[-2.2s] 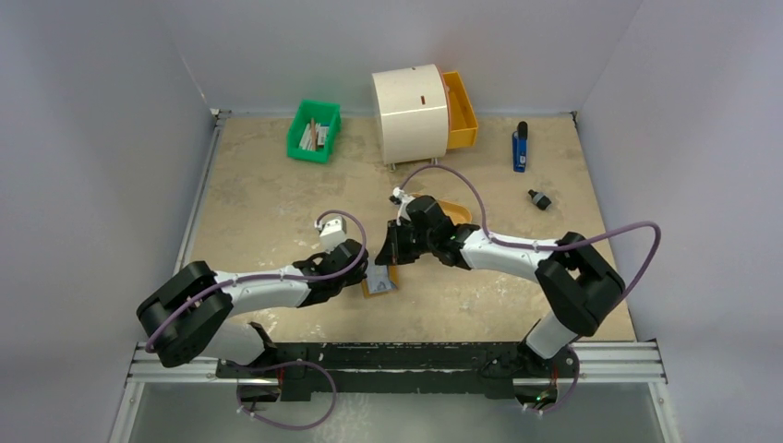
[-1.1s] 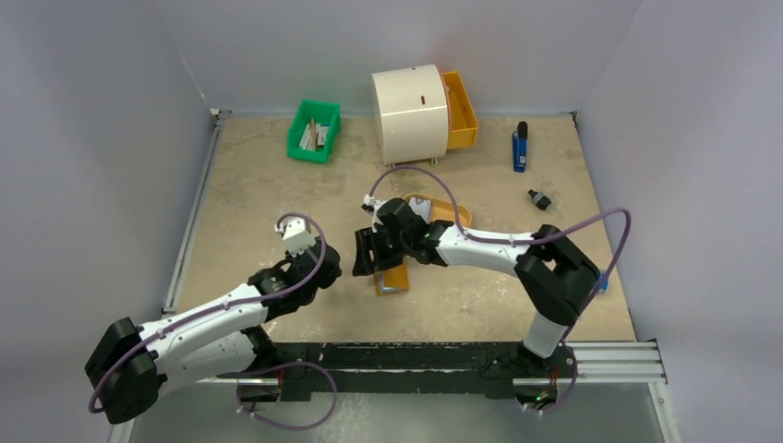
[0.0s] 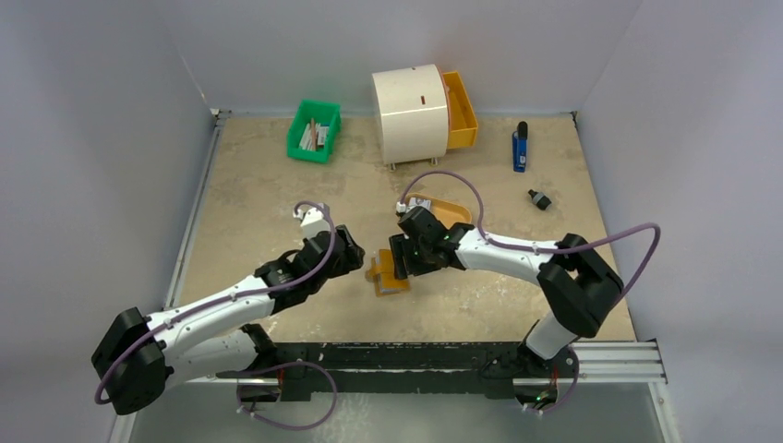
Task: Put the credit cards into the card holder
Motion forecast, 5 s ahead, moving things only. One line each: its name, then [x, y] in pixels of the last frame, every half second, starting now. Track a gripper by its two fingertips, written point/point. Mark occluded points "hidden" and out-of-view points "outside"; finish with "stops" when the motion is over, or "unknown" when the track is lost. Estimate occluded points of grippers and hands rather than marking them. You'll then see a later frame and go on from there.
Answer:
robot's left gripper: [344, 255]/[362, 250] [354, 264]/[373, 260] [361, 262]/[378, 260] [371, 261]/[373, 261] [363, 267]/[364, 267] [362, 267]/[363, 267] [348, 265]/[364, 261] [358, 269]/[372, 266] [367, 264]/[369, 263] stops
robot's right gripper: [396, 275]/[416, 270] [393, 272]/[413, 266] [393, 272]/[412, 266] [392, 271]/[412, 266] [395, 271]/[415, 270] [386, 266]/[404, 266] [377, 265]/[397, 261] [375, 262]/[394, 259] [375, 263]/[394, 261] [383, 270]/[400, 272] [379, 273]/[392, 275]

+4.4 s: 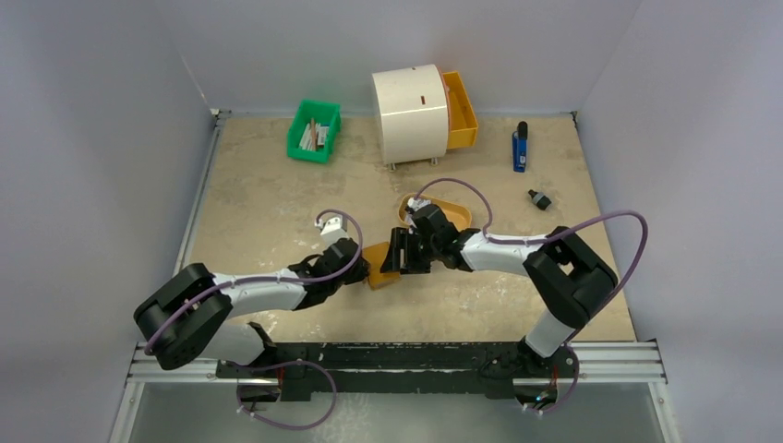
orange leather card holder: [380, 266] [380, 265] [379, 265] [378, 264] [381, 262] [397, 181] [422, 162] [421, 158] [406, 164] [406, 163] [383, 165]
robot's left gripper: [365, 265]/[366, 264] [363, 266]/[364, 265] [363, 266]/[364, 265] [362, 267]/[364, 266] [351, 269]/[359, 266] [305, 209]/[326, 198] [351, 164]/[373, 155] [369, 159]/[390, 152] [377, 169]/[401, 160] [396, 166]/[401, 164] [372, 166]/[375, 164]
robot's right gripper: [382, 270]/[400, 272] [379, 273]/[393, 275] [378, 274]/[387, 277] [378, 275]/[384, 277] [383, 276]/[384, 276] [403, 203]/[405, 202] [438, 165]/[440, 163] [433, 159]/[434, 157] [418, 162]/[419, 161] [419, 162]/[420, 160] [395, 181]/[412, 152]

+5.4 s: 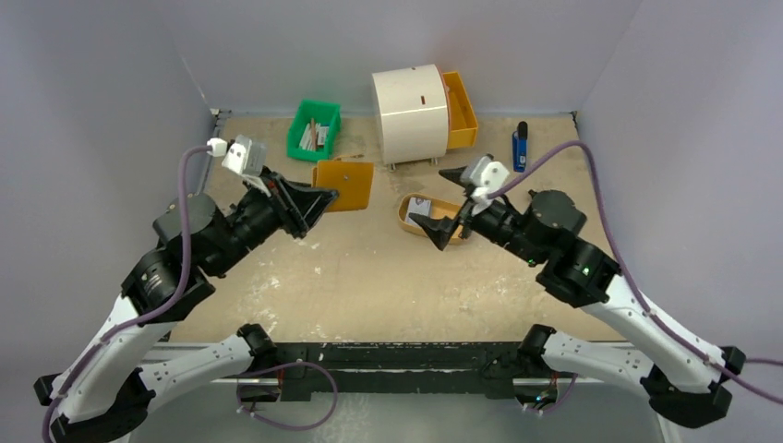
orange leather card holder: [343, 186] [366, 219] [380, 217] [389, 199] [395, 181] [394, 166] [394, 155] [392, 158] [368, 171] [370, 190] [374, 195]
robot's left gripper: [333, 187]/[337, 190] [346, 219]/[348, 226] [369, 223]/[370, 230] [366, 207]/[371, 234] [363, 177]/[371, 198] [375, 158]/[379, 174] [393, 160]/[395, 166] [392, 162]/[392, 163] [364, 174]/[365, 176] [372, 194]/[373, 196] [371, 198]/[372, 200]
robot's right gripper: [408, 212]/[435, 173] [396, 253]/[392, 212] [392, 244]/[384, 221] [388, 229]/[387, 226] [404, 181]/[404, 179] [403, 161]/[402, 160] [398, 162]/[398, 161] [399, 163]/[398, 162] [435, 188]/[442, 173] [404, 200]/[415, 187] [409, 194]/[410, 192]

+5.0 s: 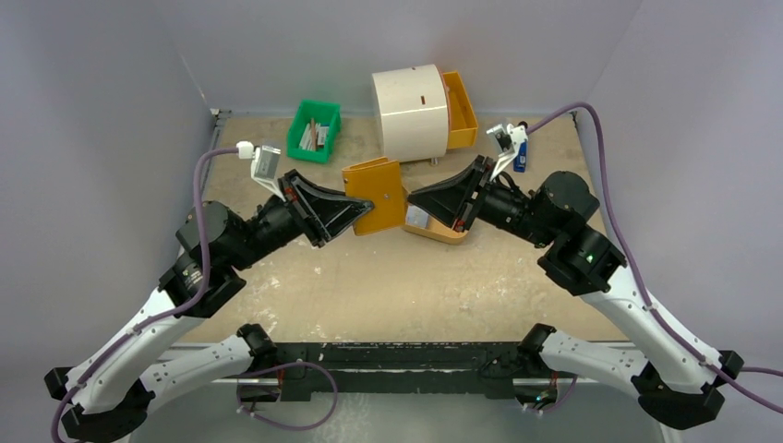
orange leather card holder: [374, 196] [375, 201] [367, 197] [359, 193] [355, 192] [354, 192] [353, 192] [359, 193] [371, 193] [377, 196] [382, 197]
robot's left gripper: [370, 198]/[371, 200] [366, 204]/[368, 206] [364, 199]/[367, 201] [351, 193]/[353, 195] [352, 194]/[354, 195] [351, 194]/[353, 195] [350, 194]/[352, 195] [354, 193]/[357, 194] [366, 193]/[369, 195] [375, 198]/[378, 199] [379, 198]/[381, 199]
robot's right gripper: [410, 193]/[410, 193] [413, 200]/[413, 200] [398, 207]/[404, 200] [403, 204]/[414, 193] [391, 188]/[395, 184] [384, 190]/[388, 187] [389, 187]/[389, 187] [389, 184]/[389, 184] [399, 198]/[399, 198] [403, 201]/[403, 201] [406, 201]/[406, 201]

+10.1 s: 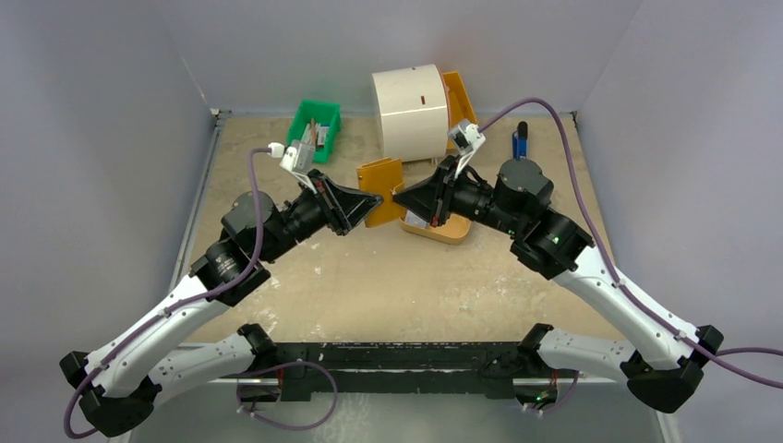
robot's right gripper: [394, 194]/[394, 194] [393, 197]/[393, 197] [387, 199]/[387, 199] [385, 197]/[385, 197] [383, 197]/[383, 197] [383, 196]/[383, 196] [382, 192]/[382, 192] [382, 191]/[382, 191] [382, 193]/[382, 193] [380, 194]/[380, 194] [379, 200]/[379, 200]

